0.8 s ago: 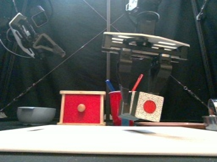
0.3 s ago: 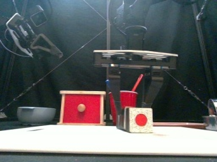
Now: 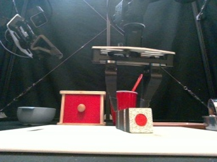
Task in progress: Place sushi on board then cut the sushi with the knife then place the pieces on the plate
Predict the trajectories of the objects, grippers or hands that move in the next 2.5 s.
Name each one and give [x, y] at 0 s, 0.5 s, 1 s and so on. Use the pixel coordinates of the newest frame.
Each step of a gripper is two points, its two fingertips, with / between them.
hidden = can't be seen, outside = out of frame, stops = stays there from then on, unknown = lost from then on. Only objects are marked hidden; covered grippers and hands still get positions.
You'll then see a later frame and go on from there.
robot's left gripper: [56, 52]/[56, 52] [56, 53]/[56, 53] [56, 55]/[56, 54] [56, 57]/[56, 57] [55, 61]/[54, 61] [54, 62]/[54, 62]
robot's right gripper: [115, 95]/[144, 97] [117, 46]/[133, 53] [128, 49]/[136, 57] [129, 67]/[135, 76] [131, 75]/[138, 84] [133, 78]/[140, 87]

